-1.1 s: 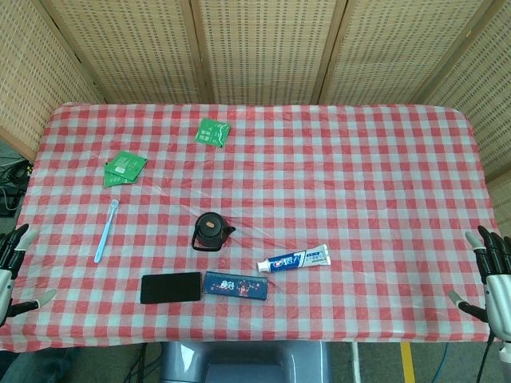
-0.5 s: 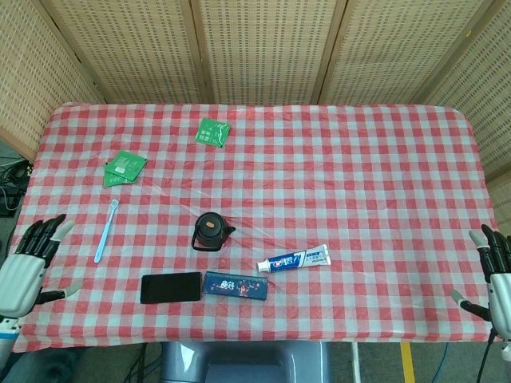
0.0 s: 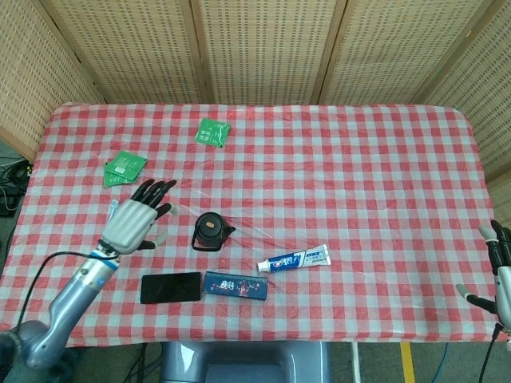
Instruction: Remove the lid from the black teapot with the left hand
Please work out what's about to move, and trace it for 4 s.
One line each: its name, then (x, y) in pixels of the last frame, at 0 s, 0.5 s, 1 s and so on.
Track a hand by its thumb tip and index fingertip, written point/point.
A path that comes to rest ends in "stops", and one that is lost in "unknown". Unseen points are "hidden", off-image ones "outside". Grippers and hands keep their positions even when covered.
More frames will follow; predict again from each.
black teapot lid: (210, 225) (210, 225) (210, 225) (210, 225) (210, 225) (205, 219) (194, 204) (166, 212) (172, 216)
left robot hand: (166, 235)/(176, 213) (210, 228)/(218, 215) (209, 228)/(215, 218) (209, 228)/(214, 219) (210, 228)/(213, 221) (206, 222)/(207, 216) (196, 207)/(196, 199) (167, 215)/(168, 208) (168, 226)/(171, 175)
right robot hand: (457, 286)/(480, 227) (465, 282)/(489, 223) (464, 281)/(489, 223) (464, 282)/(488, 223) (464, 282)/(488, 223) (463, 282)/(487, 223) stops

